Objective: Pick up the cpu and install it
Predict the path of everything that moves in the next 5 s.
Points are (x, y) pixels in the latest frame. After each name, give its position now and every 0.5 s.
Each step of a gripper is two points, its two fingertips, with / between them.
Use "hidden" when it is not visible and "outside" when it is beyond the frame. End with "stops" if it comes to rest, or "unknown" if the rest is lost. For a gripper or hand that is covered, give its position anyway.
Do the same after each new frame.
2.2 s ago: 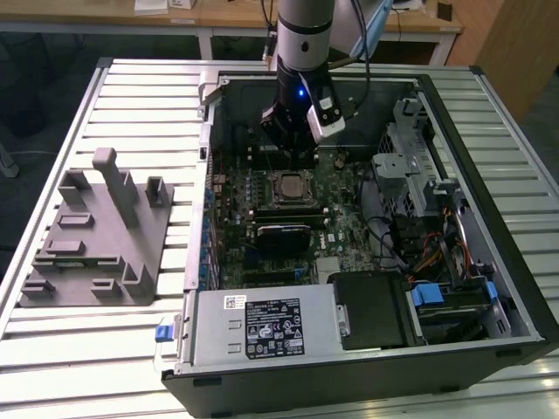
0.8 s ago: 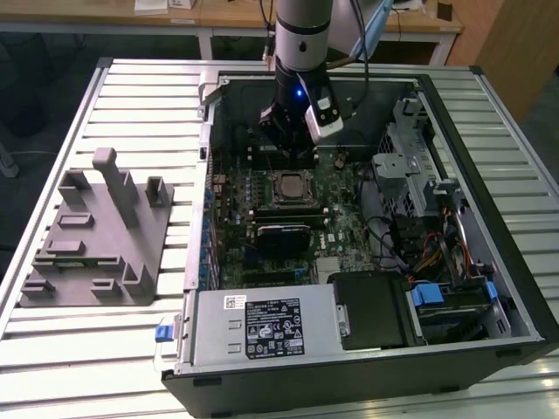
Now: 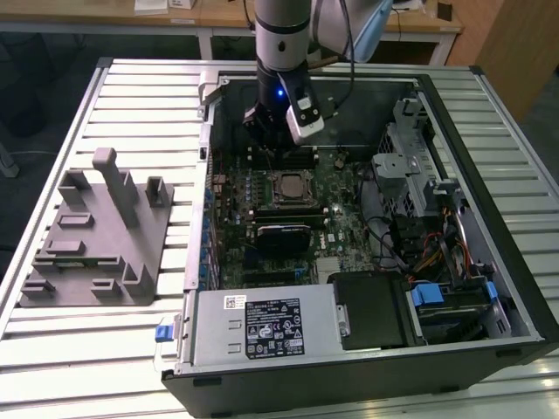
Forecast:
thin metal CPU socket lever: (268, 161) (268, 161) (268, 161) (268, 161) (268, 161) (268, 161) (269, 160) (271, 159) (275, 160) (282, 162) (287, 163)
gripper: (269, 192)/(268, 192) (259, 192)/(259, 192) (252, 192)/(252, 192) (247, 191)/(247, 191) (245, 186)/(245, 186) (244, 178)/(244, 178) (244, 176)/(244, 176) (251, 175)/(251, 175) (264, 175)/(263, 175) (276, 174)/(276, 174) (277, 174)/(277, 174)

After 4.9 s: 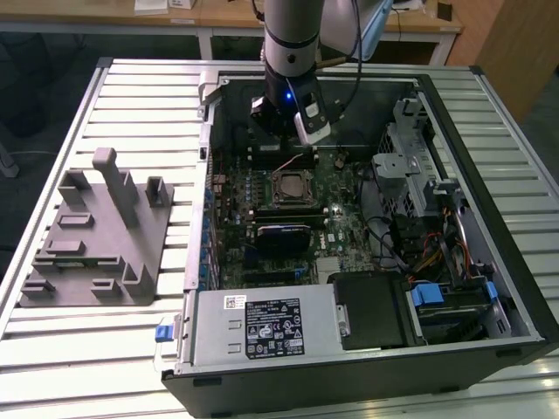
gripper: (277, 174)/(277, 174) (279, 175)/(278, 175) (283, 176)/(282, 176) (284, 178)/(284, 178) (285, 181)/(285, 181) (287, 183)/(286, 183) stops

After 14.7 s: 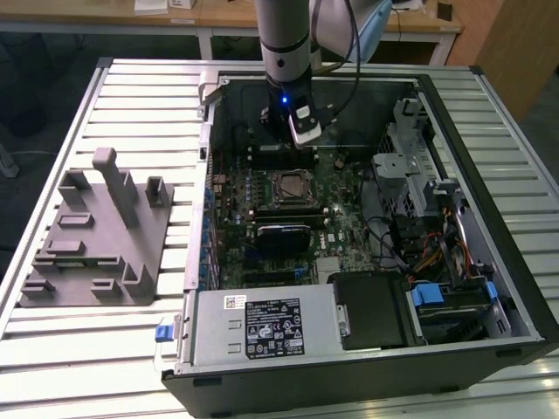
gripper: (291, 182)/(291, 182) (291, 185)/(291, 185) (291, 192)/(291, 192) (291, 200)/(291, 200) (289, 204)/(289, 204) (289, 204)/(289, 204) (289, 204)/(289, 204) (289, 204)/(289, 204) (289, 198)/(289, 198) (290, 191)/(290, 191) (290, 190)/(290, 190)

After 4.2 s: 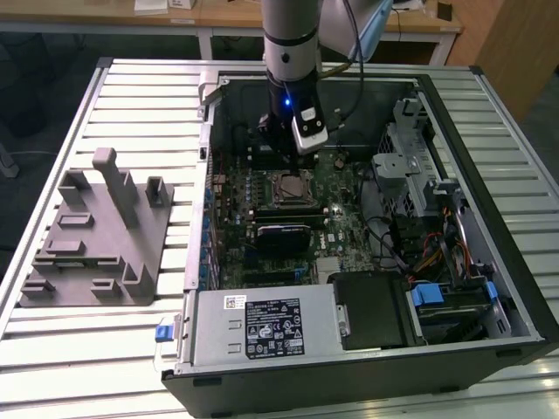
gripper: (290, 194)/(289, 194) (290, 190)/(290, 190) (291, 191)/(290, 190) (293, 191)/(292, 191) (293, 193)/(292, 193) (293, 197)/(293, 197) (294, 202)/(294, 202) (295, 206)/(294, 206) stops

